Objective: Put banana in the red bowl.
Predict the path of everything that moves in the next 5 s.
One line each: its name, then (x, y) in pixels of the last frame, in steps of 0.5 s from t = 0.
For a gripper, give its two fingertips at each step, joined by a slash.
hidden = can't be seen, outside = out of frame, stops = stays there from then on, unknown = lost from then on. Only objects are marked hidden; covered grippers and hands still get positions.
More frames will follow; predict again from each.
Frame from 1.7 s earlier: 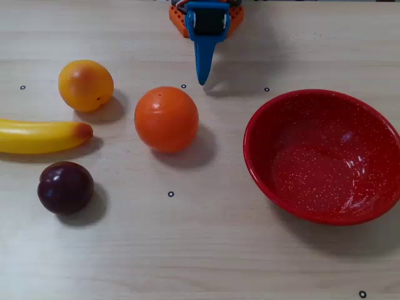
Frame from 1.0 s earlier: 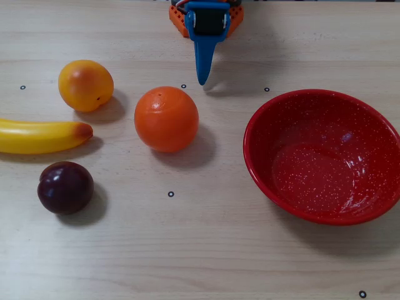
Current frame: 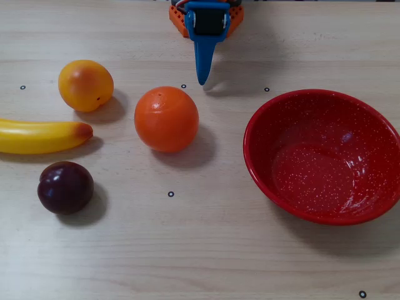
blue robot gripper: (202, 82)/(202, 84) (197, 68)/(196, 70) (188, 54)/(187, 57) (164, 41)/(162, 44) (121, 29)/(118, 32) (60, 36)/(44, 48) (36, 54)/(13, 76) (14, 73)/(0, 105) (16, 89)/(0, 126) (19, 104)/(1, 146) (25, 116)/(4, 159)

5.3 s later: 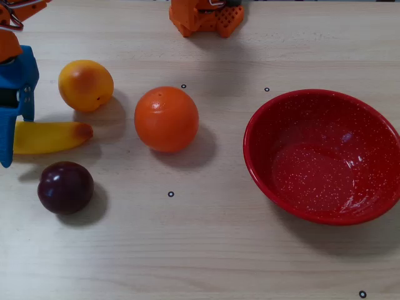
yellow banana: (17, 136) (17, 136) (16, 136) (13, 135) (17, 133) (19, 132) (26, 132) (37, 133) (30, 130) (36, 114) (41, 98)
yellow-orange peach: (86, 86) (86, 86) (85, 84) (83, 77) (81, 74) (83, 78) (86, 84) (84, 81) (82, 76) stops
blue robot gripper: (29, 124)/(6, 166) (24, 126)/(1, 170) (19, 128)/(1, 169) (19, 126)/(6, 161) (23, 123)/(13, 157) (26, 122)/(15, 157) (34, 124)/(23, 157) (46, 125)/(35, 158) (41, 122)/(28, 156) (50, 110)/(39, 143) (59, 97)/(49, 131)

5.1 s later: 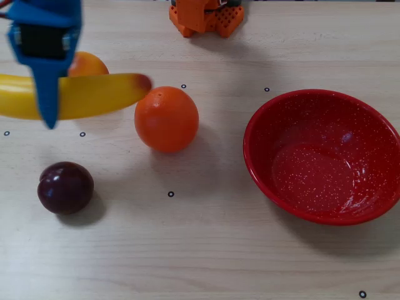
yellow banana: (42, 95) (141, 79) (214, 66) (279, 71) (302, 108) (304, 125) (306, 142) (314, 145) (327, 137) stops
blue robot gripper: (61, 94)/(51, 128) (156, 75)/(164, 108) (228, 57)/(257, 86) (289, 51)/(331, 76) (316, 85)/(359, 107) (309, 101)/(357, 122) (302, 117)/(355, 136) (305, 124)/(355, 140) (314, 126)/(356, 137) (276, 101)/(298, 107) (237, 77)/(241, 78)

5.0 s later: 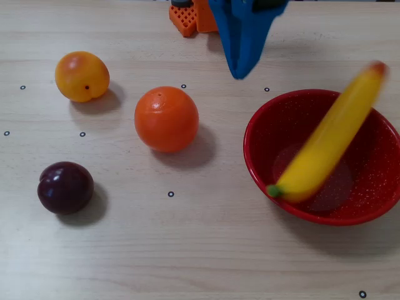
blue robot gripper: (237, 77)/(241, 78) (218, 61)/(220, 63) (206, 56)/(207, 58) (206, 67)/(206, 70) (207, 82)/(207, 84) stops

